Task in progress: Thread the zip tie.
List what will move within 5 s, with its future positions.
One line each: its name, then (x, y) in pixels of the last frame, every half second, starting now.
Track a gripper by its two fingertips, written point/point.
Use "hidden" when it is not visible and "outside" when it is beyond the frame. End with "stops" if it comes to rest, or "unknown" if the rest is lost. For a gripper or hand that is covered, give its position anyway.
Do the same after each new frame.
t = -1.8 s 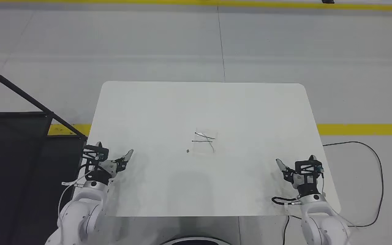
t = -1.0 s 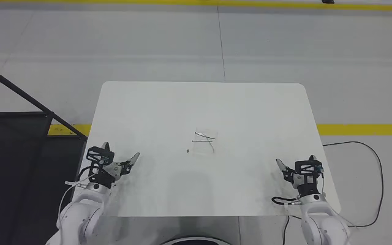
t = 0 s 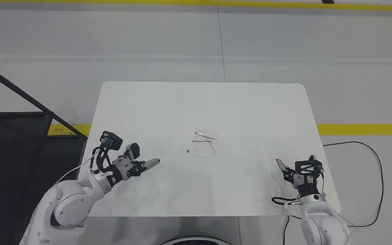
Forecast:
robot's left gripper: (136, 146)/(160, 162) (158, 142)/(175, 141) (161, 140)/(179, 133) (166, 137)/(187, 127) (174, 132)/(195, 126) (180, 132)/(197, 129) (187, 131)/(201, 129) (189, 132)/(202, 130) (193, 132)/(200, 131) (195, 131)/(198, 130) (195, 128)/(196, 128)

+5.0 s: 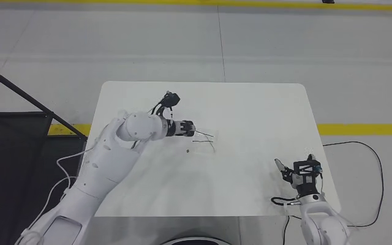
black zip tie: (203, 134) (202, 134) (201, 137) (204, 141) (210, 145) (212, 146) (213, 147) (213, 147) (213, 148) (215, 146) (219, 142)
robot's left gripper: (195, 128)/(196, 128) (193, 128)/(194, 128) (187, 129)/(188, 129) (193, 135)/(193, 135) (200, 138)/(200, 138) (202, 140)/(202, 140) (203, 141)/(204, 141) (204, 141)/(204, 141) (203, 142)/(204, 142) (204, 142)/(204, 142) (195, 124)/(197, 124)
robot's right gripper: (274, 160)/(313, 156) (254, 165)/(292, 151) (246, 169)/(282, 152) (225, 200)/(235, 165) (230, 185)/(231, 161) (219, 176)/(225, 158) (215, 161)/(216, 151) (215, 153)/(215, 150) (216, 150)/(217, 148) (216, 149)/(216, 149) (224, 142)/(224, 141)

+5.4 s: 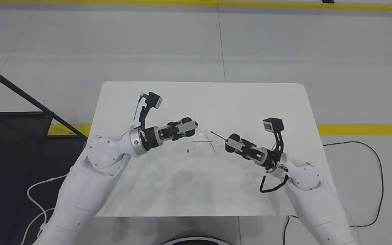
black zip tie: (223, 138) (222, 131) (221, 128) (221, 129) (220, 130) (220, 130) (219, 130) (219, 130) (219, 130) (217, 128) (199, 128)
robot's left gripper: (193, 124)/(195, 124) (199, 122)/(200, 127) (206, 122)/(209, 132) (212, 122)/(215, 127) (216, 124)/(218, 128) (218, 125)/(219, 127) (217, 125)/(218, 126) (217, 125)/(217, 126) (218, 126)/(218, 126) (215, 123)/(215, 123) (193, 118)/(193, 118)
robot's right gripper: (226, 140)/(226, 140) (226, 131)/(226, 131) (223, 129)/(223, 129) (222, 131)/(222, 131) (222, 132)/(221, 132) (221, 132)/(221, 132) (221, 132)/(221, 132) (221, 132)/(221, 132) (221, 132)/(221, 132) (224, 132)/(220, 131) (231, 139)/(227, 134)

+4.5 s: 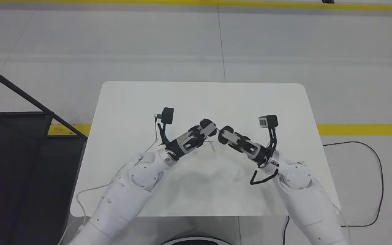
black zip tie: (217, 128) (199, 128) (182, 127) (170, 127) (163, 125) (158, 123) (153, 120) (151, 118) stops
robot's left gripper: (215, 123)/(215, 123) (193, 118)/(193, 118) (179, 123)/(179, 123) (165, 122)/(165, 122) (174, 123)/(174, 123) (155, 117)/(155, 117) (148, 115)/(148, 115) stops
robot's right gripper: (224, 132)/(220, 131) (231, 139)/(227, 134) (217, 145)/(224, 135) (188, 150)/(215, 137) (186, 150)/(218, 136) (184, 144)/(218, 133) (187, 140)/(210, 132) (187, 140)/(205, 133) (189, 144)/(204, 137) (188, 143)/(202, 138) (190, 142)/(199, 138)

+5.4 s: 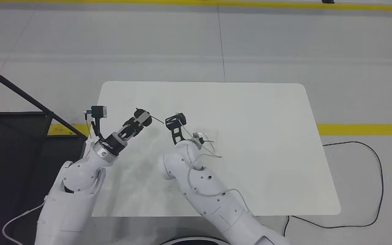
black zip tie: (151, 116) (151, 116) (155, 117) (166, 119) (172, 126) (179, 135) (186, 146) (189, 148) stops
thin gray wire: (209, 142) (208, 137) (207, 138) hidden hidden hidden (212, 145) (209, 145) (208, 147) (205, 144) (201, 145)
robot's left gripper: (149, 112)/(149, 112) (149, 112)/(149, 112) (151, 112)/(151, 112) (166, 115)/(166, 115) (169, 118)/(170, 118) (178, 128)/(179, 128) (187, 140)/(187, 140) (191, 144)/(192, 144) stops
robot's right gripper: (191, 141)/(198, 138) (194, 139)/(195, 138) (196, 136)/(197, 136) (206, 133)/(206, 133) (208, 137)/(208, 137) (214, 135)/(214, 135) (218, 150)/(218, 149) (212, 148)/(213, 148) (212, 151)/(212, 150) (208, 147)/(209, 147) (205, 149)/(205, 149)

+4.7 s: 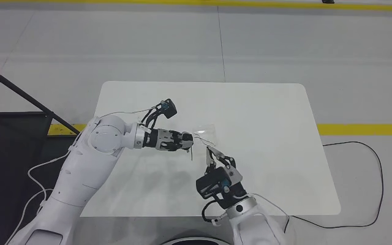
thin gray wire: (203, 142) (200, 147) (200, 146) (199, 145) (198, 146) (197, 149) (194, 155) (193, 157) (201, 150) (205, 144) (200, 148)
robot's right gripper: (207, 146)/(207, 146) (203, 151)/(203, 151) (203, 150)/(204, 149) (203, 149)/(203, 148) (200, 151)/(200, 150) (196, 154)/(196, 153) (192, 161)/(192, 161) (196, 159)/(196, 158) (204, 150)/(204, 150) (207, 149)/(207, 148) (197, 154)/(197, 154)

